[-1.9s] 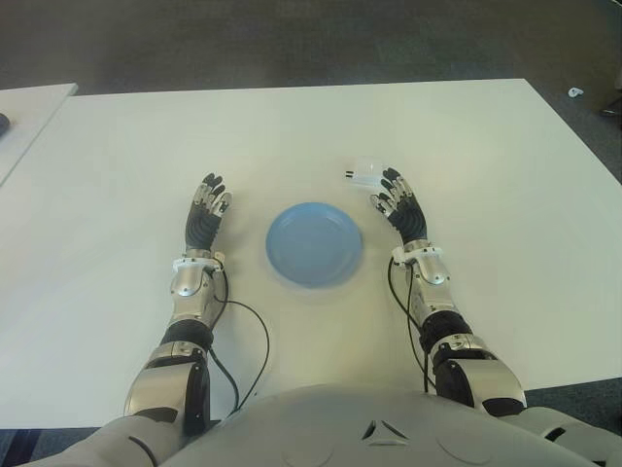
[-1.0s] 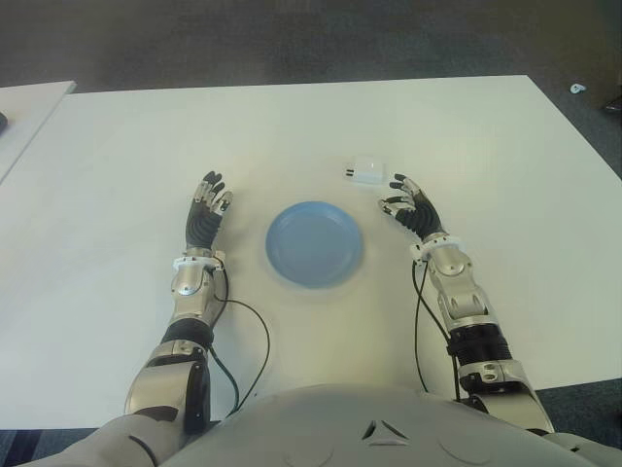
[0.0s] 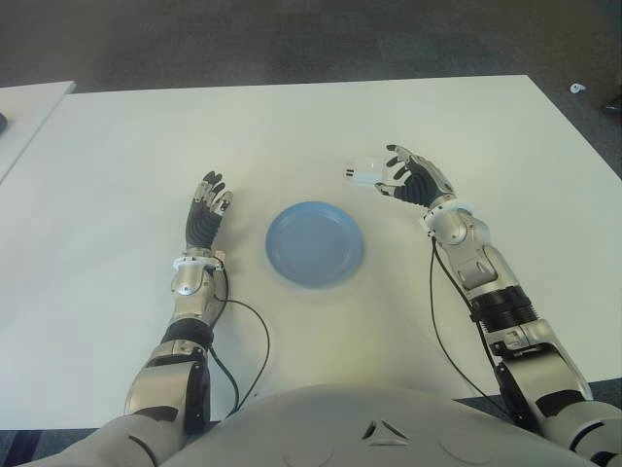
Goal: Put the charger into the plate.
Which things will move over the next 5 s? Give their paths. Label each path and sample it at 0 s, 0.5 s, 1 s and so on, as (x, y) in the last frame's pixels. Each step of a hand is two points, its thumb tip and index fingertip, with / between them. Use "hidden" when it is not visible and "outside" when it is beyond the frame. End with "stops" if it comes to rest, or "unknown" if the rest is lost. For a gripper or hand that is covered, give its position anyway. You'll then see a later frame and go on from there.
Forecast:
white charger: (366, 171) (366, 171) (366, 171) (366, 171) (365, 171) (369, 173) (377, 177) (384, 187) (389, 196) stops
right robot hand: (375, 185)/(387, 147) (357, 196)/(365, 147) (351, 203)/(356, 158) (345, 211)/(346, 169) (346, 209)/(345, 169) (354, 205)/(352, 165) (366, 202)/(361, 166) (377, 206)/(370, 178) (387, 212)/(377, 188) (393, 221)/(383, 196) (397, 222)/(386, 197)

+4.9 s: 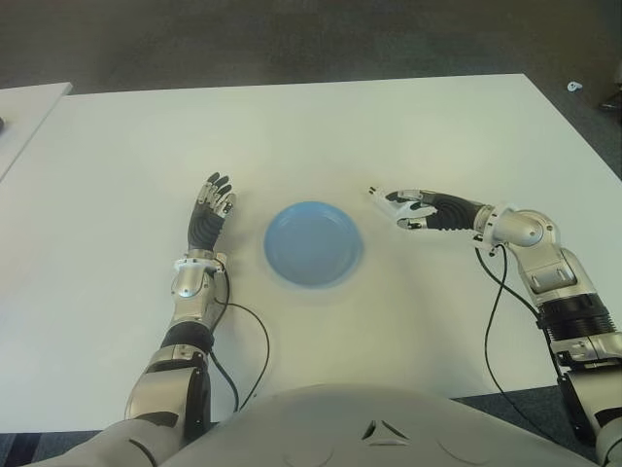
right robot hand: (397, 223)/(386, 197) (398, 220)/(387, 193) (398, 209)/(390, 169) (392, 207)/(389, 164) (386, 205)/(389, 160) (382, 206)/(390, 167) (376, 212)/(390, 182) (373, 213)/(390, 186) (374, 213)/(392, 188) (375, 211)/(392, 187) (373, 207)/(391, 181)

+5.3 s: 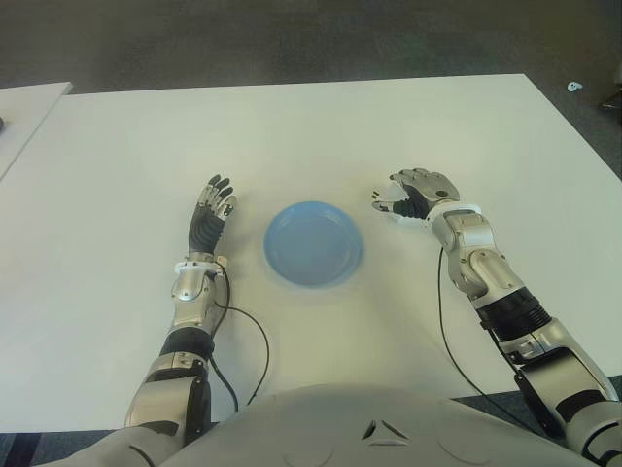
right robot hand: (372, 204)/(390, 177) (369, 199)/(385, 169) (375, 197)/(394, 168) (380, 195)/(402, 169) (385, 199)/(409, 175) (391, 202)/(415, 181) (391, 204)/(417, 184) (389, 205)/(412, 185) (385, 204)/(408, 183) (381, 200)/(403, 178) (377, 202)/(399, 180)

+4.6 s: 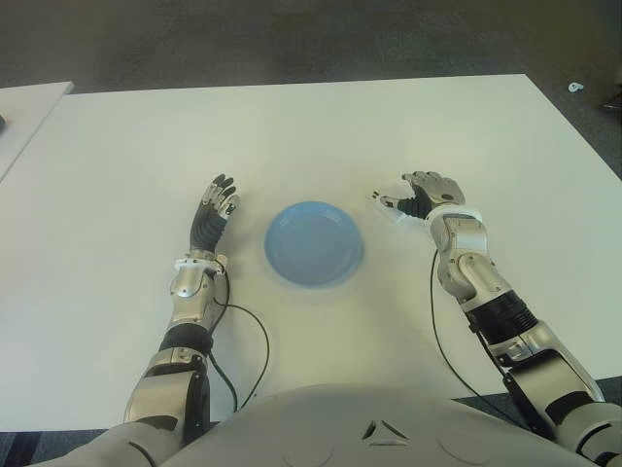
white charger: (394, 204) (393, 203) (393, 203) (392, 201) (392, 199) (392, 198) (392, 197) (388, 200) (382, 205) (379, 207) (376, 209)
right robot hand: (380, 199)/(402, 177) (376, 203)/(399, 181) (373, 206)/(395, 184) (372, 206)/(394, 185) (372, 205)/(395, 183) (373, 204)/(395, 182) (373, 203)/(395, 181) (369, 209)/(389, 183) (364, 215)/(382, 187) (364, 221)/(380, 188) (363, 225)/(379, 191)

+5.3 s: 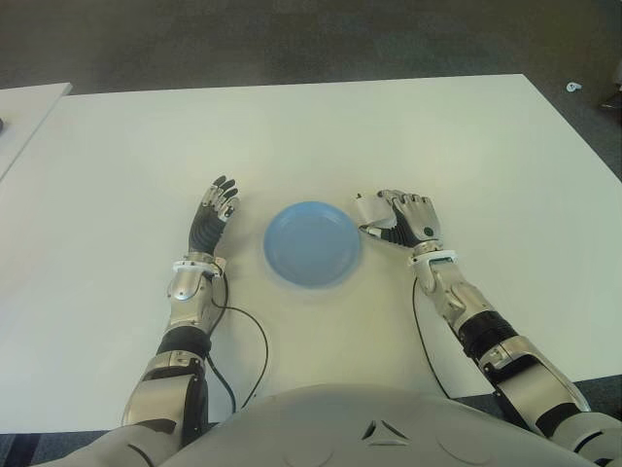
right robot hand: (360, 228)/(378, 194) (356, 235)/(370, 200) (359, 236)/(373, 201) (362, 237)/(375, 201) (366, 237)/(379, 201) (371, 238)/(382, 200) (378, 235)/(389, 197) (391, 229)/(401, 190) (398, 226)/(409, 183) (395, 219)/(409, 169) (389, 217)/(403, 165)

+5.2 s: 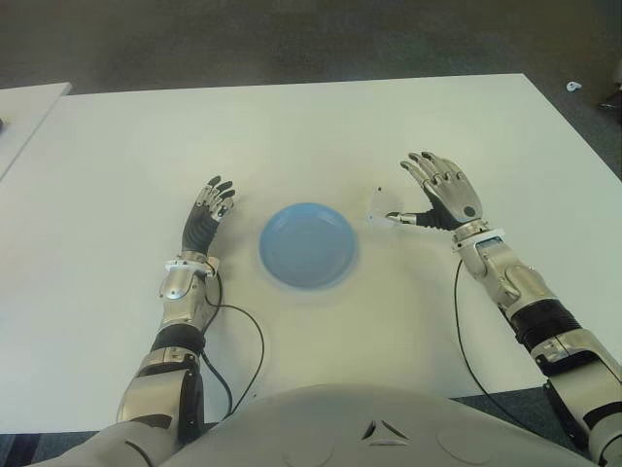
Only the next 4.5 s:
white charger: (383, 208) (383, 208) (382, 208) (382, 207) (381, 208) (380, 209) (381, 211) (387, 216) (394, 222) (398, 227)
right robot hand: (386, 216)/(400, 163) (375, 212)/(392, 173) (369, 215)/(386, 181) (363, 218)/(380, 189) (362, 220)/(380, 189) (360, 221)/(379, 189) (361, 227)/(379, 190) (369, 236)/(383, 196) (381, 242)/(390, 203) (391, 245)/(397, 208)

